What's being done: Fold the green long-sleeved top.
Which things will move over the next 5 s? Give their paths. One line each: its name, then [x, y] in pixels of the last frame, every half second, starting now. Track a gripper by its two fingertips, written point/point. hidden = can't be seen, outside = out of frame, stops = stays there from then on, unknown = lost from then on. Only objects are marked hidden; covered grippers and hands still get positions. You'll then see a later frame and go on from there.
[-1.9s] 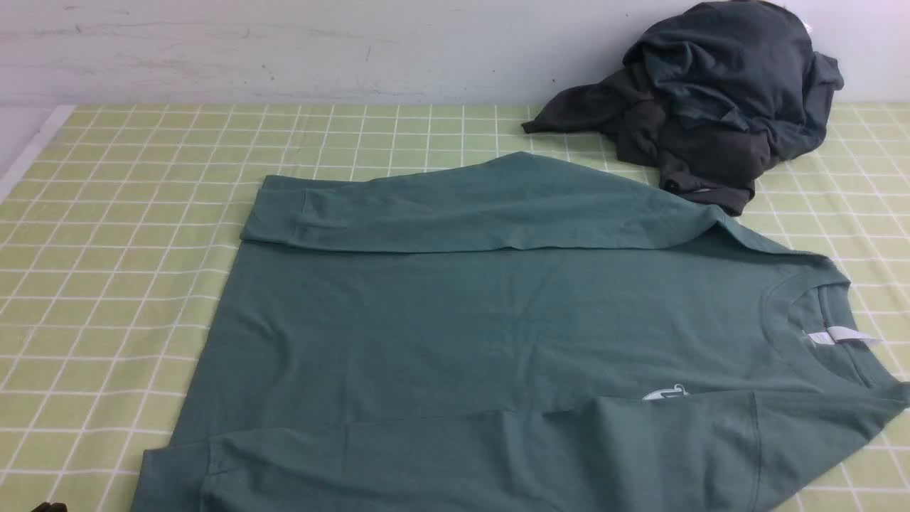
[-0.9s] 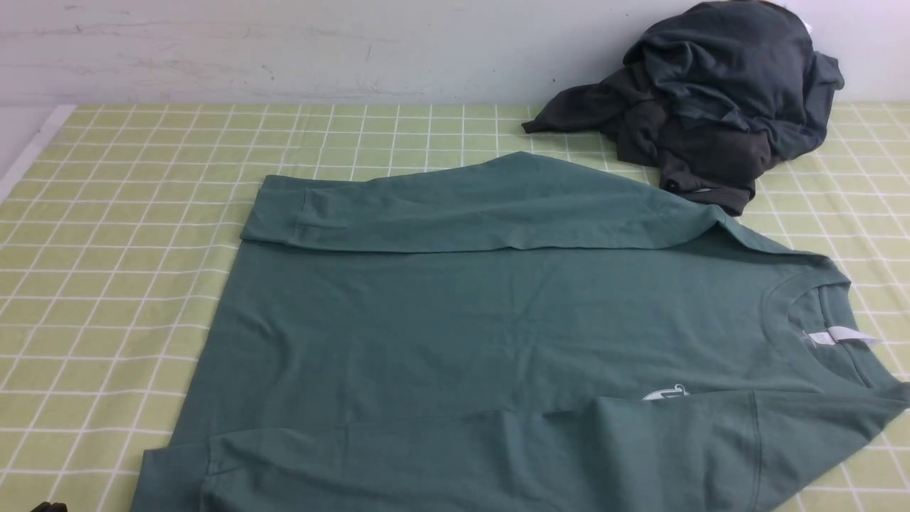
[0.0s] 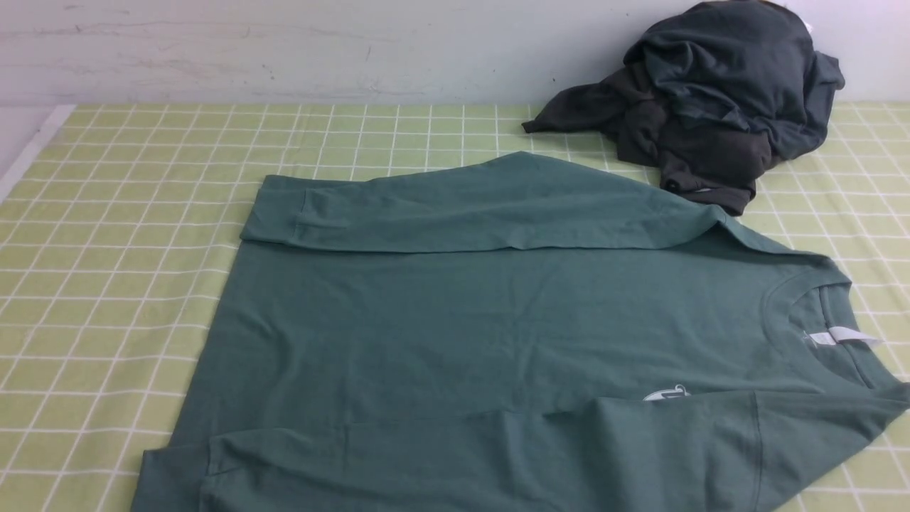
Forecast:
robot's left gripper: outside outside [76, 368]/[76, 368] [133, 448]/[169, 448] [140, 465]/[171, 464] [178, 378]/[179, 378] [214, 227]/[215, 227] [223, 213]/[247, 215] [250, 226]/[268, 226] [233, 188]/[234, 188] [182, 311]/[183, 311]
robot's right gripper: outside outside outside [812, 373]/[813, 373] [799, 372]/[800, 372] [798, 365]/[799, 365] [797, 363]/[798, 363] stops

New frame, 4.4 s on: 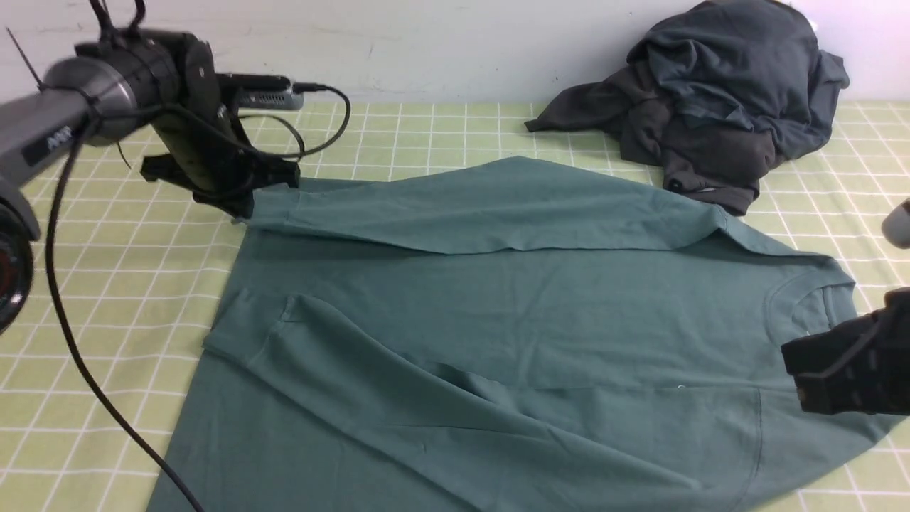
robot's left gripper: [248, 208]/[249, 208] [190, 269]/[191, 269] [195, 369]/[226, 380] outside outside outside outside outside [164, 472]/[164, 472] [167, 469]/[167, 470] [162, 459]/[163, 459]
robot's right gripper: [795, 359]/[796, 358] [795, 360]/[795, 360] [786, 366]/[787, 366] [775, 374]/[776, 374] [769, 381]/[770, 381] [767, 380]/[768, 380] [767, 381]/[768, 381] [754, 383]/[754, 383] [755, 436]/[756, 413] [793, 507]/[780, 473] [808, 475]/[808, 474]

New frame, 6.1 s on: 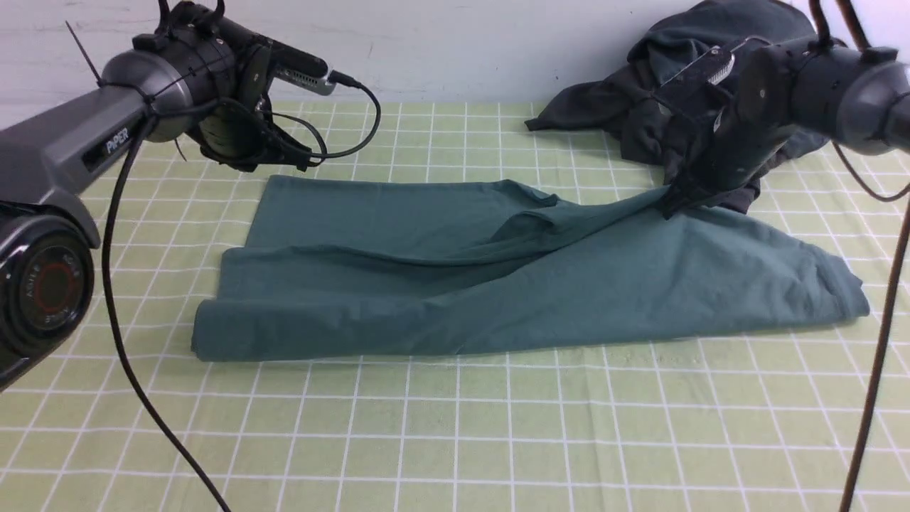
green long-sleeved top: [512, 273] [512, 273] [511, 271] [500, 256] [512, 256] stops
robot's left gripper: [247, 158]/[249, 159] [231, 240]/[248, 248] [238, 252]/[241, 253] [246, 126]/[248, 127] [248, 151]/[274, 158] [232, 93]/[253, 97] [296, 157]/[303, 158] [320, 296]/[326, 297] [281, 273]/[288, 274] [136, 140]/[147, 142] outside/[2, 303]
robot's right gripper: [689, 202]/[690, 201] [695, 225]/[696, 224] [698, 230]/[699, 230] [705, 227]/[705, 226] [690, 203]/[700, 198] [580, 205]/[587, 201] [576, 161]/[578, 160] [675, 235]/[683, 233] [838, 296]/[844, 296] [844, 270]/[881, 272] [833, 301]/[851, 304]

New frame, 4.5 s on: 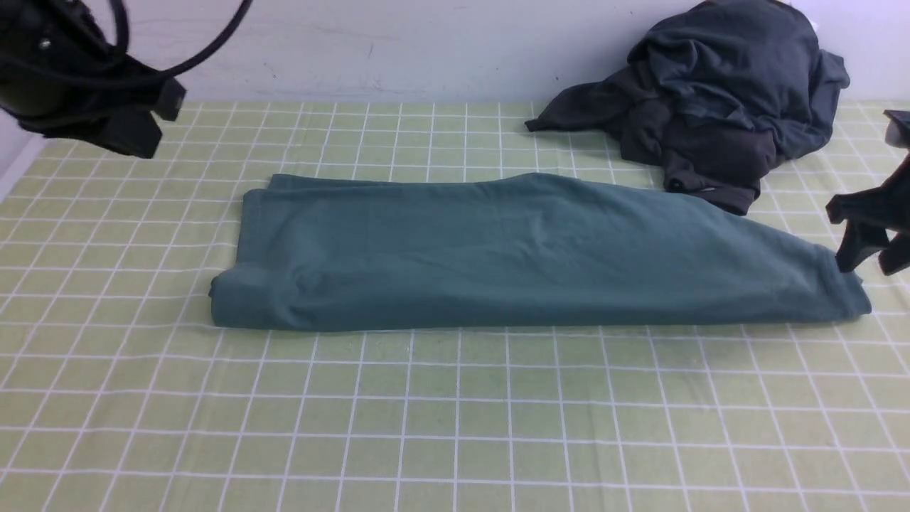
green long-sleeved top: [515, 256] [515, 256] [604, 257] [555, 256] [521, 262] [504, 265] stops
robot's left gripper: [136, 140]/[147, 142] outside/[2, 303] [5, 437]/[19, 438] [39, 427]/[53, 427] [42, 413]/[56, 413] [43, 409]/[57, 409] [34, 399]/[48, 399] outside outside stops
robot's right gripper: [844, 270]/[881, 272] [833, 301]/[851, 304] outside [613, 114]/[617, 113] [404, 185]/[419, 181] [420, 228]/[435, 223] [332, 212]/[337, 210] outside outside [792, 385]/[793, 385] [813, 434]/[814, 434]

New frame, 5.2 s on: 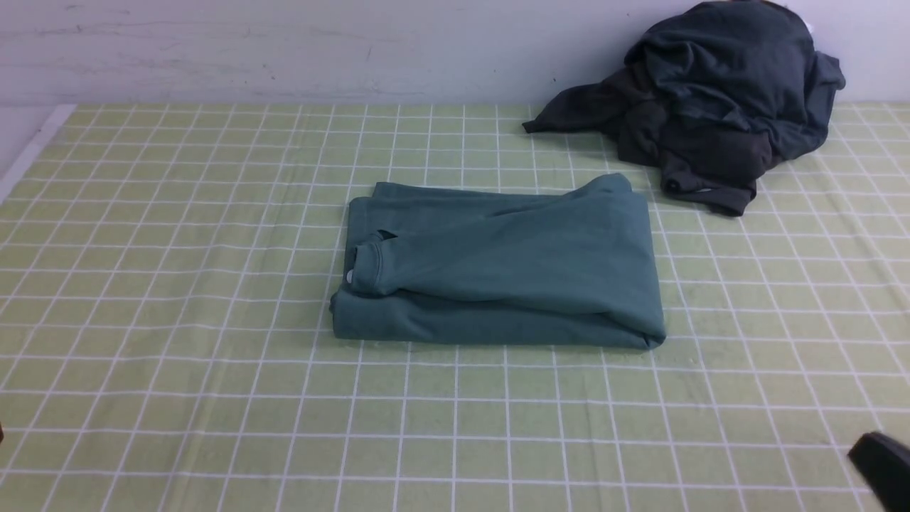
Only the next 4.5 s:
robot's right gripper: [872, 445]/[872, 445] outside outside stops

